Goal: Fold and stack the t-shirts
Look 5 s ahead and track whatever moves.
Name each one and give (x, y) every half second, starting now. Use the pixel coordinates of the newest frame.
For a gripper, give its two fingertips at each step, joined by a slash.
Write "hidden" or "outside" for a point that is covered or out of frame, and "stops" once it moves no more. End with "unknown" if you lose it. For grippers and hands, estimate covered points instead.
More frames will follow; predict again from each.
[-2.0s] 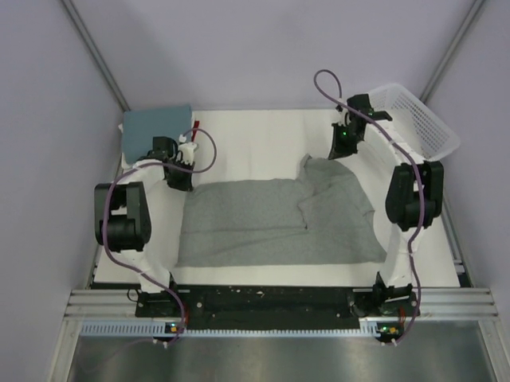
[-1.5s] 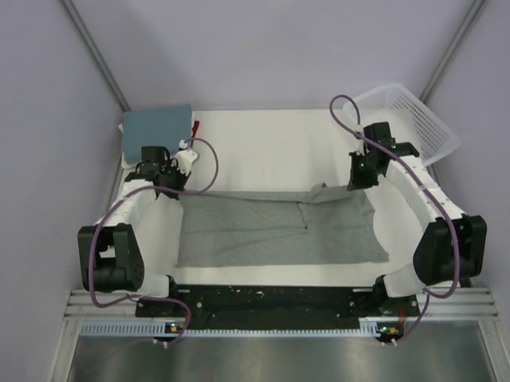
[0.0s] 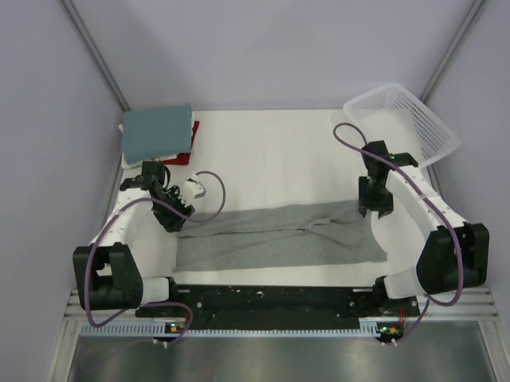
grey t-shirt: (281, 237) (281, 237) (281, 237) (281, 237) (281, 237) (281, 237) (281, 237) (281, 237) (280, 234) (277, 228) (276, 226)
robot's left gripper: (173, 220)/(180, 230) (175, 212)/(182, 219) (176, 215)/(183, 222) (175, 215)/(182, 221) (175, 215)/(182, 222) (176, 216)/(182, 222) (174, 214)/(182, 220) (180, 212)/(190, 217) (186, 220)/(186, 220) (181, 215)/(181, 215) (178, 193)/(187, 198)
robot's right gripper: (365, 216)/(378, 216) (320, 211)/(330, 209) (323, 222)/(330, 221) (324, 224)/(324, 224) (317, 245)/(318, 245) (305, 256)/(309, 256) (311, 231)/(323, 231) (353, 217)/(365, 222) (362, 219)/(363, 219) (358, 209)/(359, 210) (358, 207)/(370, 211)

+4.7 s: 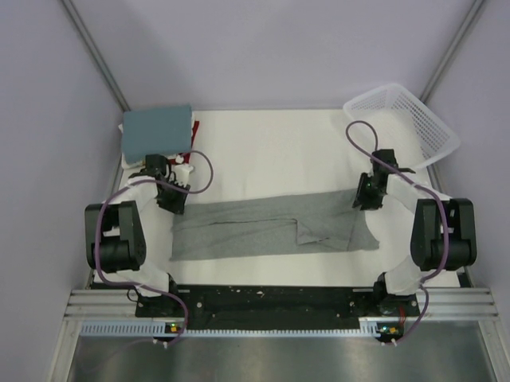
robot's left gripper: (178, 210)/(183, 213) (207, 189)/(213, 195) (292, 239)/(291, 250) (303, 238)/(303, 247) (303, 244)/(303, 244) (296, 245)/(296, 245) (298, 243)/(297, 250) (297, 245)/(296, 252) (293, 246)/(293, 246) (293, 234)/(293, 234) (297, 220)/(297, 220)
robot's right gripper: (354, 206)/(361, 208) (353, 211)/(363, 216) (340, 237)/(349, 243) (341, 237)/(347, 241) (343, 243)/(343, 243) (339, 249)/(340, 250) (340, 246)/(348, 252) (337, 257)/(341, 260) (337, 250)/(338, 250) (342, 231)/(343, 231) (346, 227)/(346, 227)

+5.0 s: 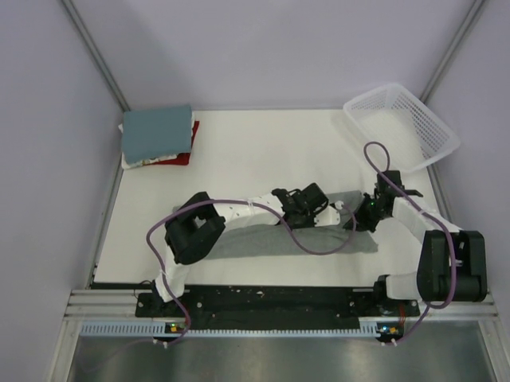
grey t-shirt: (276, 227) (277, 226) (277, 224) (277, 225) (275, 223) (266, 214) (251, 209) (253, 209) (263, 209) (272, 209) (273, 208)
robot's left gripper: (297, 220)/(297, 220) (298, 213)/(299, 217) (293, 195)/(295, 204) (285, 201)/(286, 206) (203, 200)/(208, 206) (166, 207)/(173, 212) (170, 221)/(174, 224) (173, 223)/(178, 227) (216, 233)/(218, 238) (224, 249)/(224, 255) (233, 263)/(231, 273)
robot's right gripper: (346, 227)/(346, 227) (347, 223)/(350, 225) (354, 208)/(357, 210) (357, 213)/(363, 217) (353, 203)/(355, 203) (329, 167)/(330, 167) (318, 150)/(327, 150) (340, 184)/(343, 184) (314, 141)/(315, 141) (306, 135)/(315, 135) (290, 198)/(296, 177)

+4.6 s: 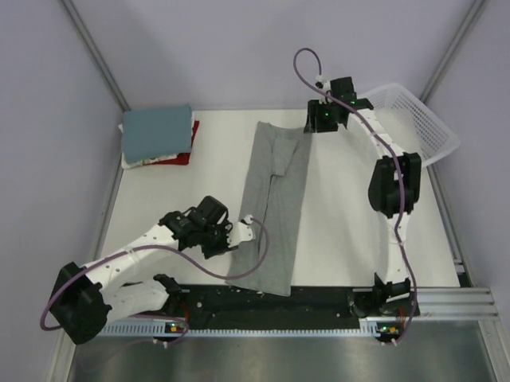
grey t-shirt: (273, 208) (273, 208) (273, 208) (273, 208) (273, 201) (275, 188) (276, 181) (276, 177) stops
robot's left gripper: (222, 248)/(223, 254) (237, 268)/(232, 278) (235, 277)/(229, 286) (235, 276)/(229, 284) (235, 273)/(235, 273) (248, 222)/(248, 222) (249, 191)/(249, 191) (251, 183)/(251, 183) (253, 182)/(253, 182) (248, 176)/(251, 181) (245, 156)/(248, 160)
robot's right gripper: (304, 133)/(315, 132) (297, 224)/(298, 200) (302, 292)/(288, 274) (292, 293)/(284, 286) (286, 281)/(285, 280) (290, 222)/(290, 222) (293, 194)/(293, 193) (295, 187)/(295, 186) (296, 183)/(296, 183) (296, 178)/(297, 175) (301, 165)/(305, 155)

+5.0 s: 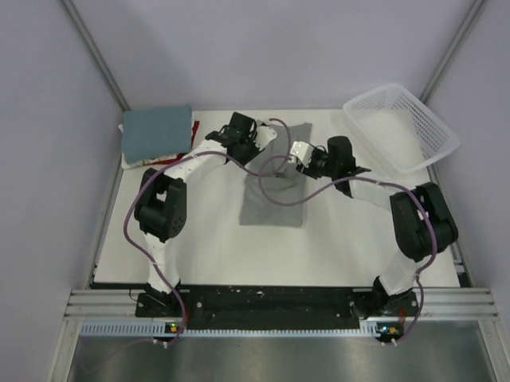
grey t-shirt: (277, 174) (277, 174) (277, 174) (280, 180) (282, 188) (282, 195) (282, 201) (285, 198) (290, 194) (295, 188) (302, 183)
robot's left gripper: (245, 158)/(248, 162) (248, 210)/(249, 220) (248, 218)/(248, 226) (247, 226)/(247, 226) (241, 240)/(241, 240) (236, 237)/(236, 237) (240, 204)/(240, 204) (260, 163)/(260, 163) (278, 152)/(278, 152) (283, 150)/(283, 150) (282, 146)/(285, 150)
robot's right gripper: (301, 166)/(305, 156) (297, 228)/(295, 210) (300, 232)/(297, 217) (299, 226)/(299, 226) (302, 246)/(301, 246) (302, 258)/(301, 257) (301, 232)/(301, 232) (315, 196)/(315, 195) (325, 182)/(325, 182) (329, 171)/(330, 171) (333, 167)/(334, 167)

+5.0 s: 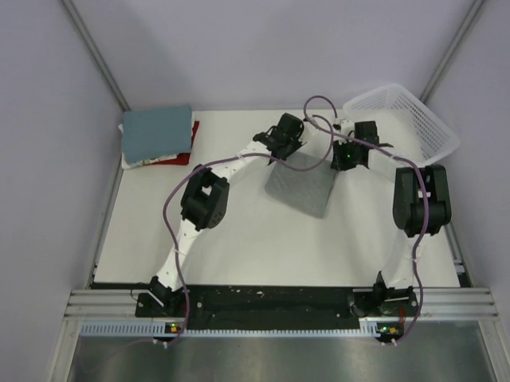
grey t-shirt: (302, 183) (302, 183) (302, 183) (302, 184) (301, 184) (301, 185) (300, 184) (285, 182) (251, 171) (216, 148) (199, 137)
robot's left gripper: (282, 145)/(286, 150) (269, 147)/(273, 152) (283, 184)/(284, 185) (273, 202)/(274, 203) (266, 189)/(272, 195) (267, 172)/(281, 176) (276, 181)/(288, 181) (278, 184)/(278, 184) (232, 167)/(232, 167) (203, 141)/(203, 141) (184, 123)/(184, 123)
robot's right gripper: (332, 167)/(335, 166) (332, 154)/(343, 154) (311, 196)/(311, 196) (315, 209)/(316, 210) (325, 205)/(332, 207) (327, 181)/(339, 185) (319, 177)/(328, 181) (317, 174)/(337, 181) (326, 168)/(350, 172) (326, 177)/(350, 179) (327, 180)/(352, 180)

